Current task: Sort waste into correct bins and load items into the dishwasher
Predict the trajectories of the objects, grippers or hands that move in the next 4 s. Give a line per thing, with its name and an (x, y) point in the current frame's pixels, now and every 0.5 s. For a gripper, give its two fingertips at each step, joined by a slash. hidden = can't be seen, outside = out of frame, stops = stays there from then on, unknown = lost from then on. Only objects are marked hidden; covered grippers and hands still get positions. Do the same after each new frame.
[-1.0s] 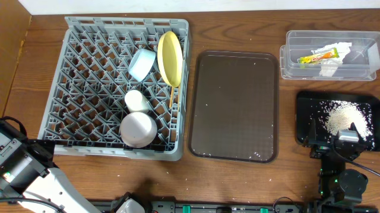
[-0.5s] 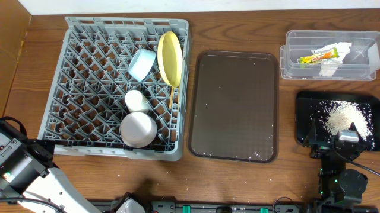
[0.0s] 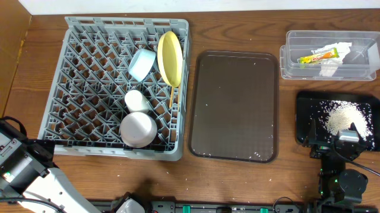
left gripper: outside (52, 116)/(78, 109) (87, 123)/(115, 114) (108, 123)/(139, 117) (113, 123)/(147, 117) (114, 123)/(148, 117) (118, 121)/(151, 118) stops

